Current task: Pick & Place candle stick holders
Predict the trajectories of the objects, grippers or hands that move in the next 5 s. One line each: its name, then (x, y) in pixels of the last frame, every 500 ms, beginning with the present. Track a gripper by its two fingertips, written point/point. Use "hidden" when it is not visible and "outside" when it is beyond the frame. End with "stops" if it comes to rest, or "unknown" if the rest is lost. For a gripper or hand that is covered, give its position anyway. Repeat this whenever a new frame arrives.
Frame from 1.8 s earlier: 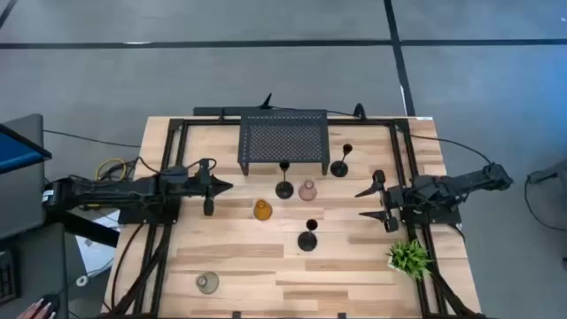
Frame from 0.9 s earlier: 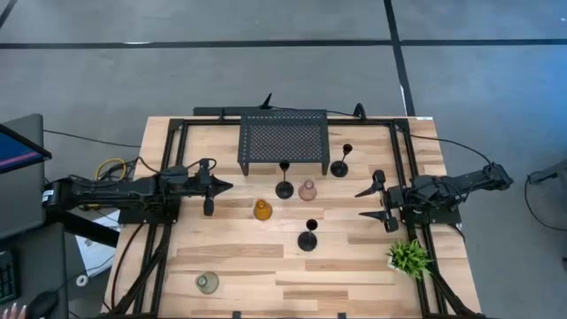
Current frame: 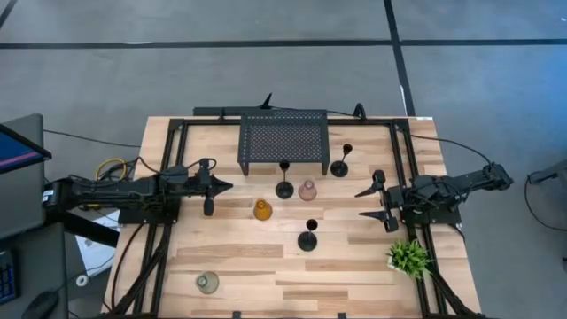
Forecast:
robot's right gripper: (358, 213)/(355, 197) (358, 213)/(355, 197) (358, 213)/(355, 197) (358, 213)/(355, 197) (358, 213)/(355, 197) (358, 213)/(355, 196) (358, 213)/(355, 197) (357, 210)/(354, 194) (357, 208)/(355, 192) (357, 208)/(354, 193) (355, 202)/(355, 187)

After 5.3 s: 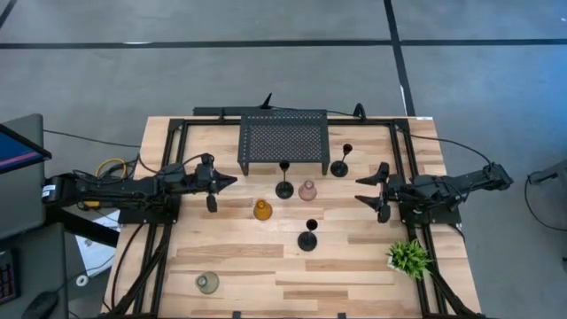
black candlestick holder: (284, 182) (284, 182) (284, 182) (284, 182) (284, 182) (284, 182) (284, 182) (284, 184) (276, 181) (265, 157) (259, 122)
robot's left gripper: (237, 179)/(237, 179) (237, 178)/(237, 178) (241, 178)/(241, 179) (264, 177)/(264, 177) (276, 170)/(277, 177) (285, 172)/(286, 184) (286, 173)/(287, 180) (287, 177)/(287, 178) (279, 172)/(279, 173) (260, 149)/(260, 149) (258, 102)/(259, 103)

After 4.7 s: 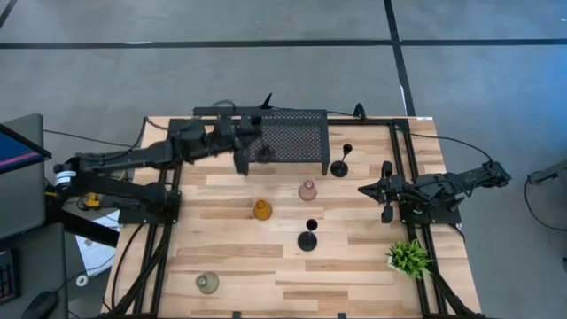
black candlestick holder: (262, 143) (257, 108) (253, 104) (256, 104) stops
robot's left gripper: (261, 128)/(261, 129) (255, 96)/(256, 97) (252, 92)/(253, 93) (256, 93)/(256, 93) (256, 94)/(258, 96) (255, 94)/(259, 99) (240, 95)/(246, 102) (230, 119)/(232, 122) (236, 160)/(236, 160) (235, 181)/(235, 182) (236, 179)/(236, 179)

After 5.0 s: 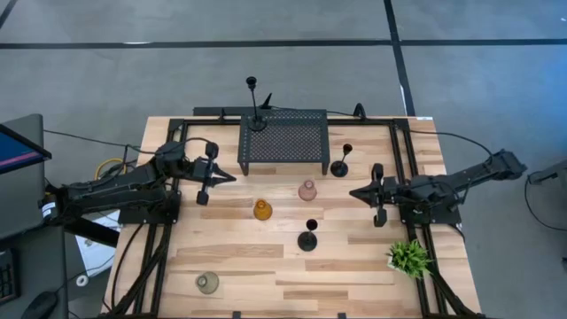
black candlestick holder: (308, 236) (308, 236) (308, 236) (308, 236) (308, 236) (308, 236) (308, 236) (310, 230) (313, 206) (312, 161) (310, 124)
robot's right gripper: (349, 193)/(349, 193) (341, 199)/(341, 199) (333, 212)/(333, 212) (314, 221)/(313, 219) (318, 234)/(314, 222) (314, 233)/(311, 222) (304, 239)/(302, 230) (306, 228)/(306, 227) (309, 198)/(309, 197) (308, 151)/(308, 150) (306, 107)/(306, 107)

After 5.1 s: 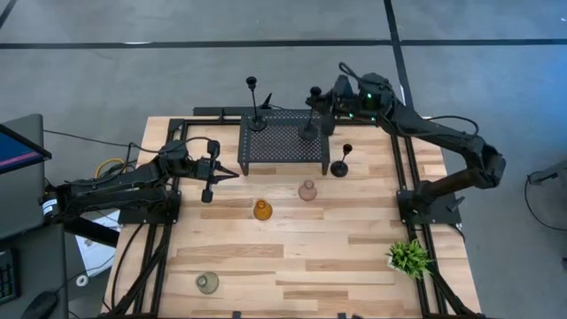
black candlestick holder: (310, 117) (313, 110) stops
robot's right gripper: (306, 102)/(306, 101) (309, 92)/(309, 91) (313, 88)/(313, 87) (313, 88)/(314, 87) (312, 89)/(314, 86) (311, 89)/(315, 84) (312, 88)/(319, 78) (330, 82)/(337, 71) (343, 121)/(348, 109) (343, 159)/(346, 148) (343, 168)/(346, 159)

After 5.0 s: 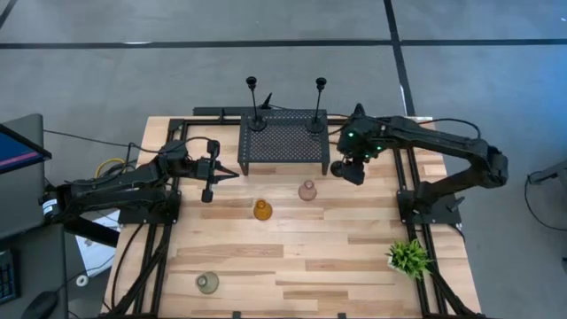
black candlestick holder: (341, 161) (341, 161) (341, 161) (342, 160) (347, 154) (347, 149) (322, 144) (308, 139) (299, 140) stops
robot's right gripper: (343, 168)/(346, 159) (344, 164)/(346, 158) (346, 149)/(348, 142) (344, 157)/(346, 148) (350, 149)/(351, 148) (361, 144)/(361, 144) (335, 134)/(335, 134) (312, 133)/(312, 133) (308, 131)/(308, 131) stops

